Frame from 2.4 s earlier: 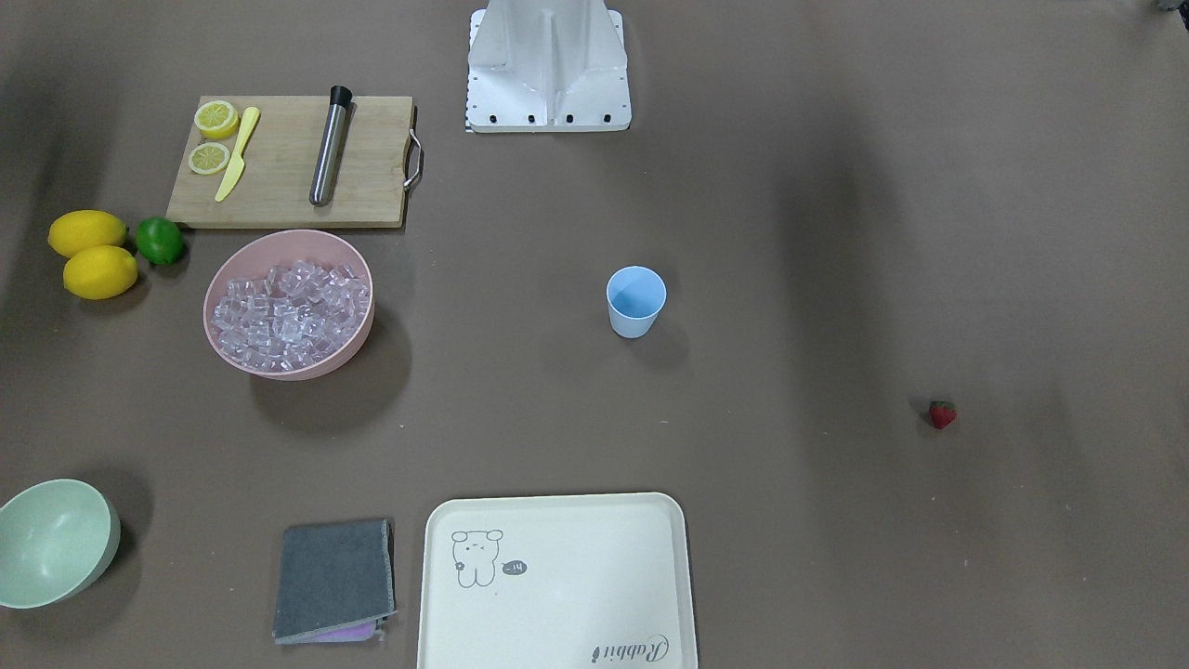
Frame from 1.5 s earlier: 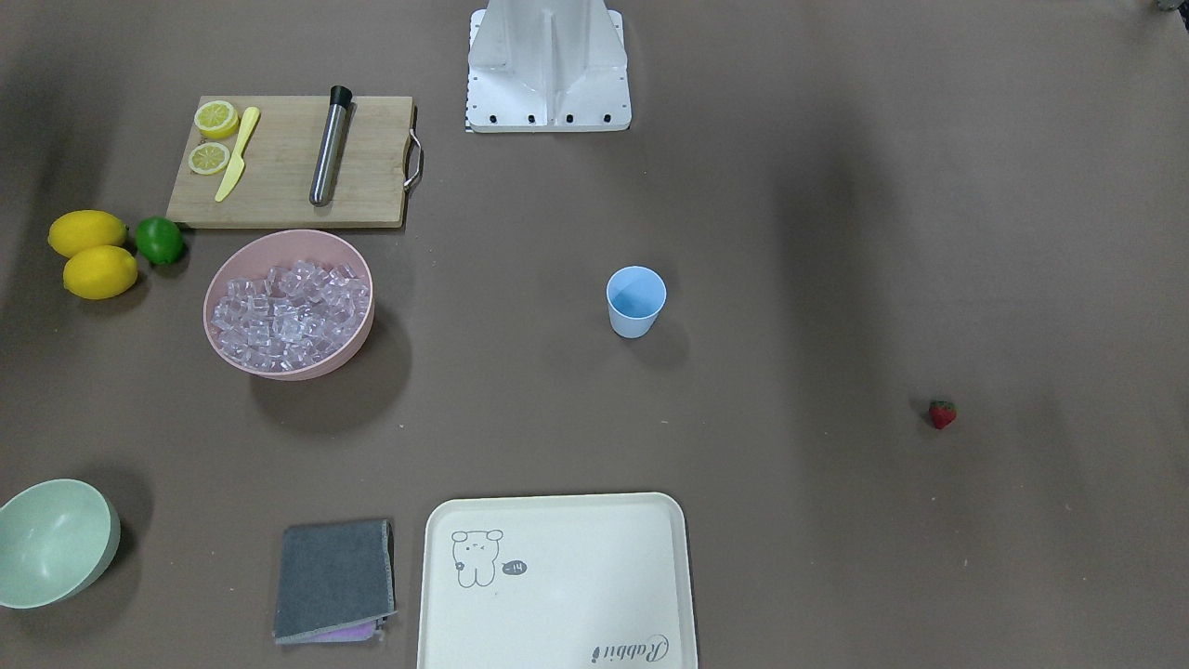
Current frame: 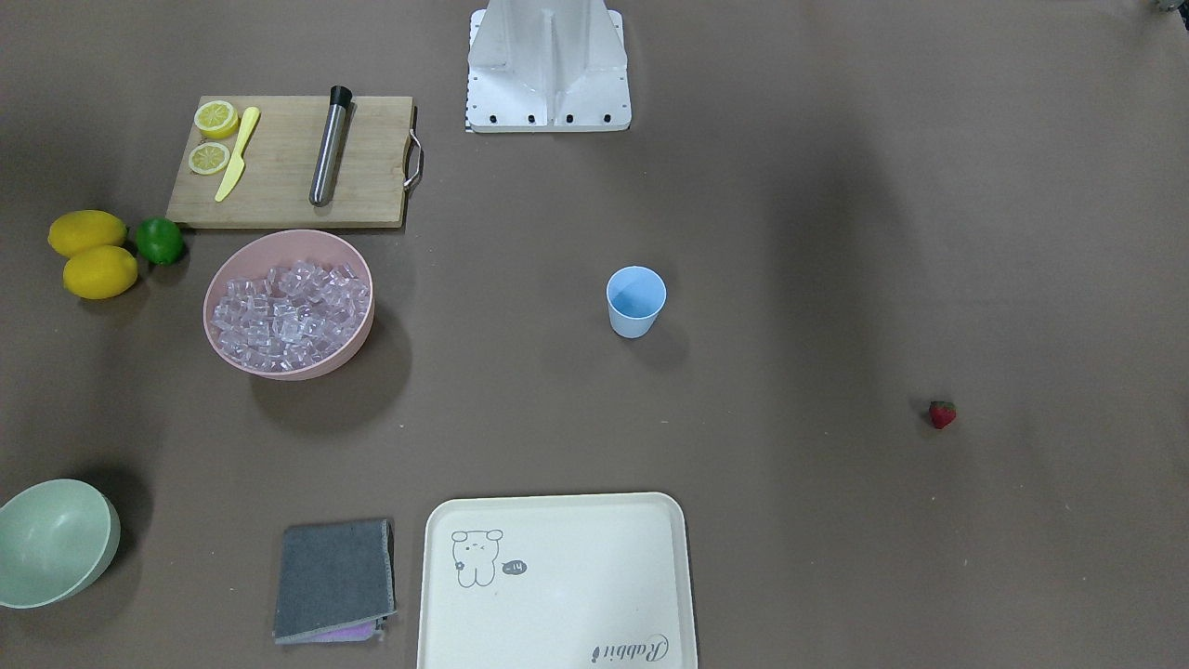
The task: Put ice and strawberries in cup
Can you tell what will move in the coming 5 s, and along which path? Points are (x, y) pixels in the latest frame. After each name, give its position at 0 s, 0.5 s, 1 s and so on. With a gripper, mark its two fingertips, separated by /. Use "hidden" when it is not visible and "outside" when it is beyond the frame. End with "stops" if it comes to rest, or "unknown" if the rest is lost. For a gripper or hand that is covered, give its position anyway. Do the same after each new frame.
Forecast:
clear ice cube: (297, 275) (297, 275) (297, 275) (297, 275) (297, 275) (297, 275) (299, 275) (362, 278) (425, 281) (487, 285) (548, 293)
robot's right gripper: outside (183, 282)/(110, 272) (289, 280)/(219, 272) (330, 265)/(261, 262) (335, 267)/(270, 265) (328, 273)/(267, 273) (316, 276)/(283, 276) (305, 278)/(282, 279) (376, 282)/(353, 281) (535, 297)/(512, 293) (626, 290)/(604, 285)

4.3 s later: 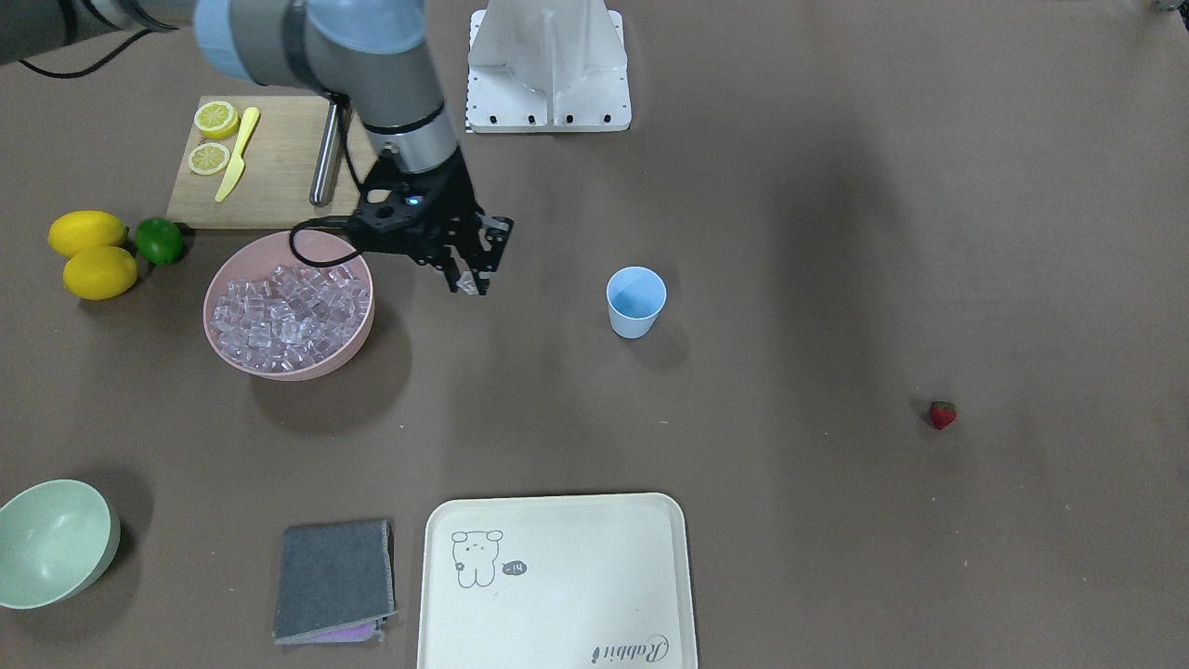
clear ice cube: (468, 282) (529, 291) (590, 299) (633, 305) stops
robot's right gripper: (485, 291)/(462, 288) (612, 295)/(589, 290) (638, 283)/(615, 277) (648, 292)/(580, 276) (529, 299)/(456, 291) (417, 312)/(345, 312) (330, 319)/(262, 323) (319, 320)/(258, 323) (323, 322)/(273, 322) (309, 327)/(283, 328) (306, 329)/(281, 330)

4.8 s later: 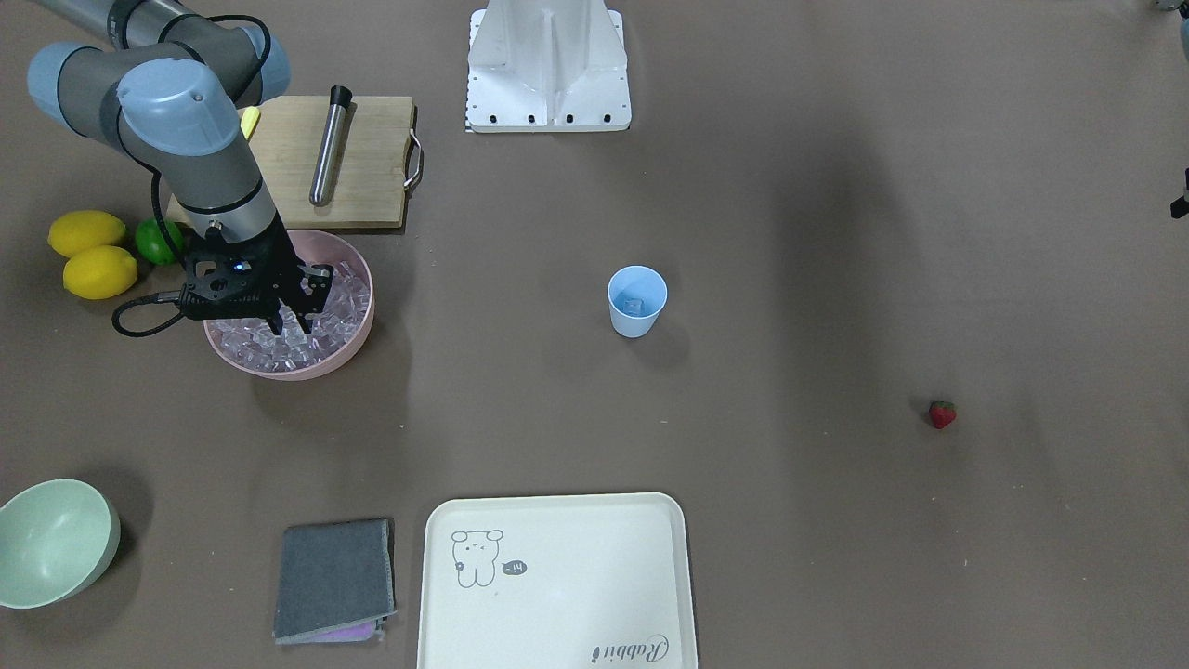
clear ice cube: (290, 327) (303, 325) (317, 322) (332, 320) (436, 308) (540, 297) (641, 286) (637, 293) (634, 299) stops
robot's right gripper: (306, 328)/(281, 330) (305, 330)/(282, 331) (308, 330)/(284, 332) (404, 306)/(381, 303) (556, 270)/(534, 265) (636, 263)/(615, 256) (652, 275)/(624, 267) (649, 300)/(581, 279) (542, 287)/(476, 277) (426, 300)/(355, 298) (350, 312)/(277, 321)

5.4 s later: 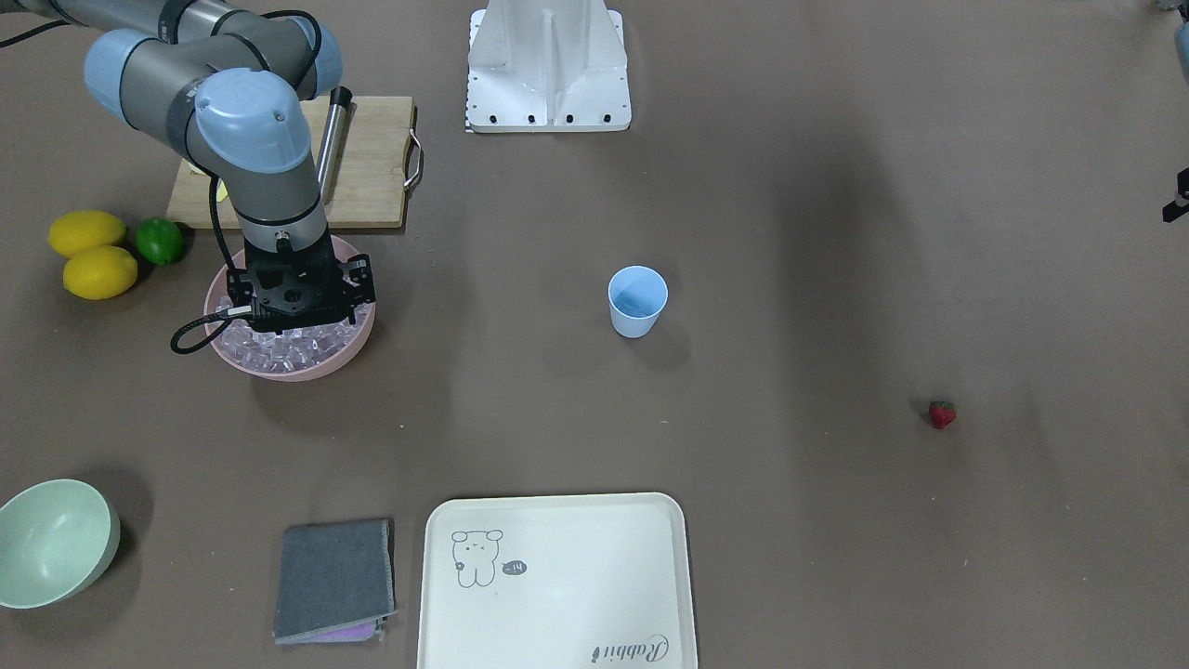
clear ice cube: (310, 327) (310, 327) (310, 327) (310, 327) (310, 327) (321, 323) (429, 308) (537, 292) (607, 283) (618, 285) (630, 287)
robot's left gripper: outside/(1175, 215) outside/(1172, 215) outside/(1171, 215) outside/(1170, 215) outside/(1170, 215) outside/(1170, 215) outside/(1168, 216) outside/(1168, 218) outside/(1150, 225) (1172, 248)/(1120, 217) (1179, 258)/(1124, 224)
robot's right gripper: (347, 319)/(281, 328) (344, 318)/(288, 327) (335, 320)/(280, 329) (331, 322)/(284, 329) (317, 325)/(299, 328) (319, 323)/(301, 325) (412, 303)/(395, 302) (557, 303)/(541, 299) (621, 277)/(605, 273) (630, 274)/(614, 271) (641, 290)/(626, 287)

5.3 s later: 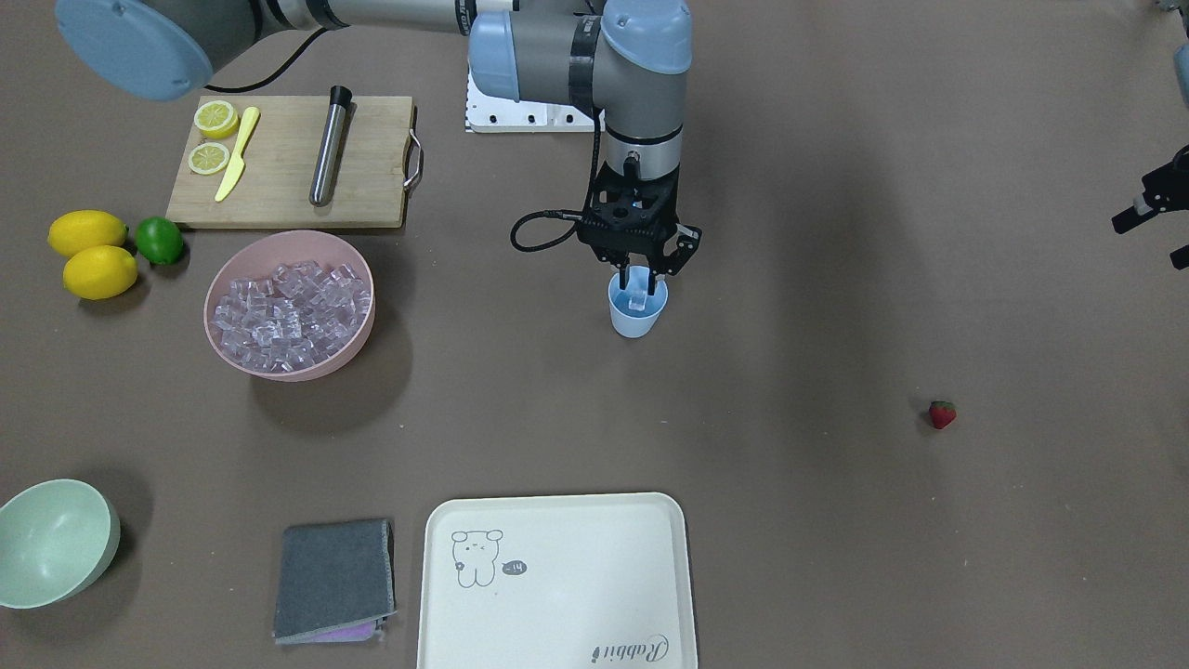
red strawberry: (942, 414) (942, 414) (942, 414) (942, 414) (939, 413) (927, 407) (911, 400) (806, 359) (700, 317) (628, 291) (630, 299)
robot's left gripper: (1172, 267)/(1114, 234) (1093, 330)/(1026, 296) (1036, 392)/(967, 361) (1001, 422)/(932, 397) (986, 426)/(922, 405) (962, 425)/(925, 413) (924, 409)/(901, 400) (780, 341)/(760, 332) (660, 300)/(641, 292) (657, 299)/(614, 279) (733, 307)/(680, 282)
robot's right gripper: (646, 299)/(608, 290) (592, 324)/(525, 305) (421, 337)/(347, 323) (254, 334)/(166, 332) (207, 336)/(121, 342) (200, 336)/(114, 344) (198, 337)/(111, 344) (196, 337)/(110, 344) (192, 337)/(106, 344) (137, 332)/(48, 341) outside

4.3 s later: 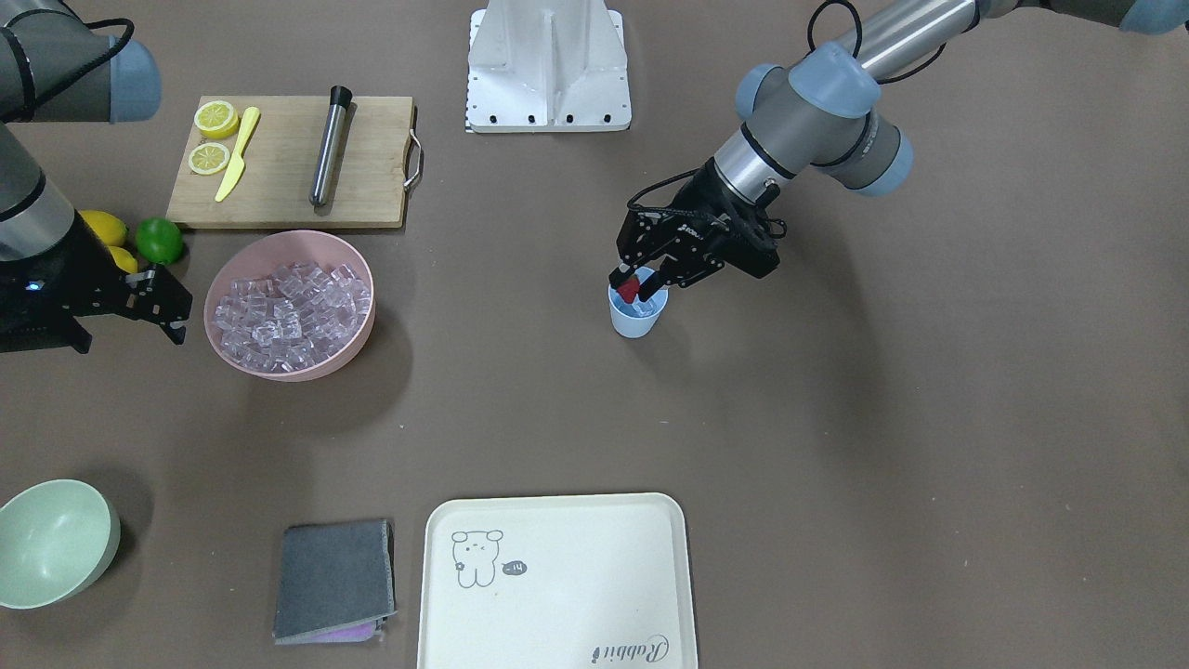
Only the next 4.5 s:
robot's left gripper: (643, 297)/(617, 285) (692, 301)/(639, 276) (869, 325)/(812, 297) (1091, 339)/(1021, 310) outside outside outside outside stops
robot's right gripper: (165, 335)/(77, 344) (38, 320)/outside outside outside outside outside stops

